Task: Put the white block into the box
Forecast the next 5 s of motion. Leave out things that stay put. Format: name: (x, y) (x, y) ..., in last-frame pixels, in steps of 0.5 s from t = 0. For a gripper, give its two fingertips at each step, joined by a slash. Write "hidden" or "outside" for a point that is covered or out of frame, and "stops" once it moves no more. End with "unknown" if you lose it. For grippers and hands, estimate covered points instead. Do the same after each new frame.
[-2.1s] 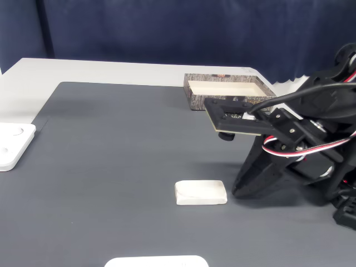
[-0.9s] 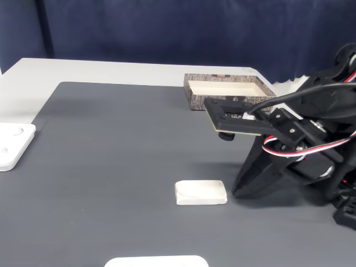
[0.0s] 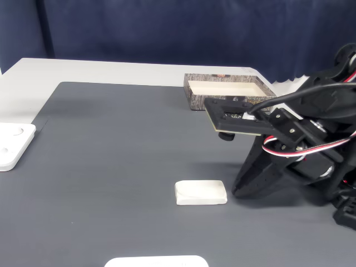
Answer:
gripper: (241, 195)/(240, 195) (250, 183)/(250, 183) (228, 172)/(228, 171) (211, 177)/(211, 177) (203, 174)/(203, 174) (199, 169)/(186, 165) (200, 172)/(179, 165) (197, 174)/(172, 165) (193, 175)/(166, 165) (200, 182)/(171, 171) (198, 186)/(169, 174)

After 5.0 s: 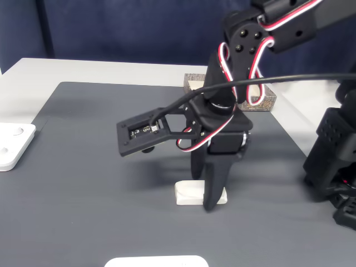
white block: (201, 192) (201, 192) (201, 192) (201, 192) (206, 186) (221, 144) (231, 97) (232, 78) (227, 72) (227, 78) (224, 86)
gripper: (198, 186)/(169, 174) (192, 186)/(165, 173) (192, 187)/(166, 175) (194, 191)/(179, 185) (195, 191)/(181, 185) (214, 145)/(201, 138) (225, 95)/(221, 88) (228, 69)/(233, 66) (219, 66)/(225, 63) (220, 68)/(228, 67) (214, 82)/(221, 81)

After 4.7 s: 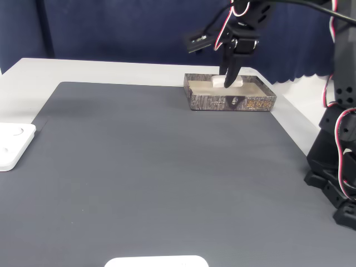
white block: (227, 81) (222, 89) (222, 90) (221, 94) (221, 94) (221, 94) (221, 94) hidden hidden hidden hidden
gripper: (218, 76)/(225, 75) (213, 84)/(220, 83) (213, 85)/(222, 83) (211, 82)/(226, 79) (212, 49)/(226, 43) (203, 53)/(204, 38) (211, 121)/(206, 117) (238, 167)/(237, 167) (236, 176)/(236, 176) (227, 179)/(227, 178) (226, 181)/(226, 181)

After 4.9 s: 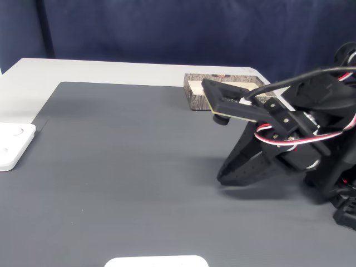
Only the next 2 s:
gripper: (226, 181)/(226, 181) (226, 182)/(226, 181) (238, 189)/(237, 189) stops

